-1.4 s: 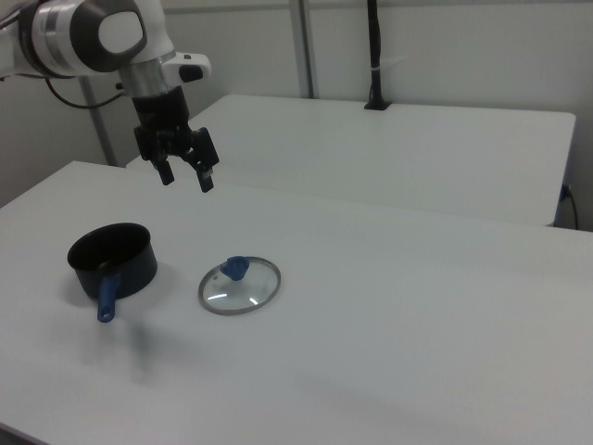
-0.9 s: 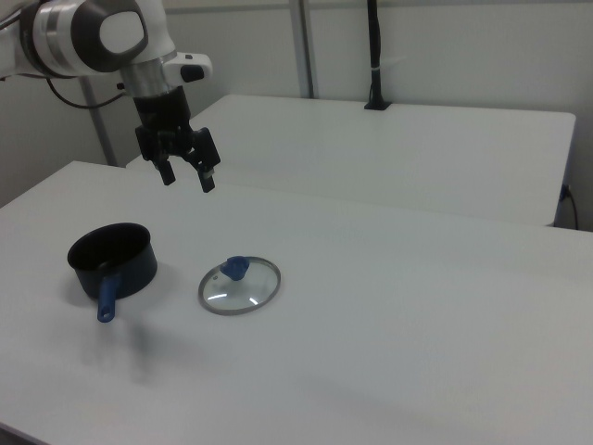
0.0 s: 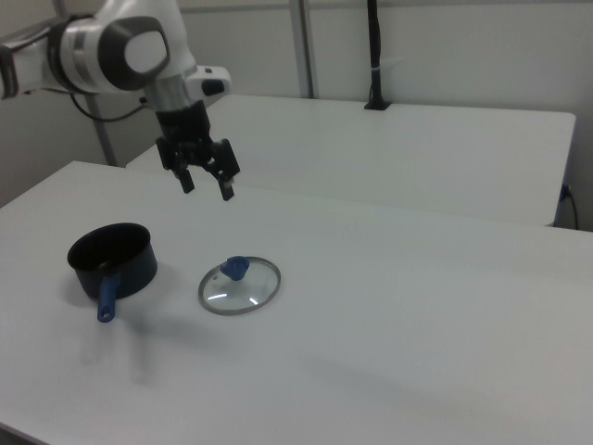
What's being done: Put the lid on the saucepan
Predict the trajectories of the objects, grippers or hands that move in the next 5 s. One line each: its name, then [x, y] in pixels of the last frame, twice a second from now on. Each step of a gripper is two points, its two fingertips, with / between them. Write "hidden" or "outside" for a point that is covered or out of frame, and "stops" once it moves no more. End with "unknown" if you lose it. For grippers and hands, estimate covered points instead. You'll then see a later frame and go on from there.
glass lid with blue knob: [239, 285] [239, 285] [239, 285] [230, 274] [209, 249] [188, 225] [157, 217] [117, 228] [106, 234] [109, 238] [111, 242]
gripper: [228, 198]/[192, 192] [252, 233]/[216, 226] [254, 257]/[219, 250] [248, 270]/[219, 265] [247, 266]/[225, 263] [228, 220]/[207, 215] [141, 201]/[121, 196] [107, 216]/[87, 212] [116, 228]/[97, 225] [119, 226]/[93, 221] [140, 202]/[112, 197]

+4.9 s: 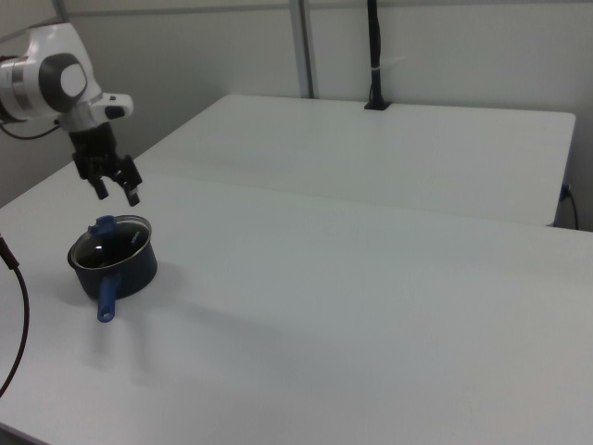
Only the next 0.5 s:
gripper: [135, 205]/[106, 199] [188, 181]/[155, 178]

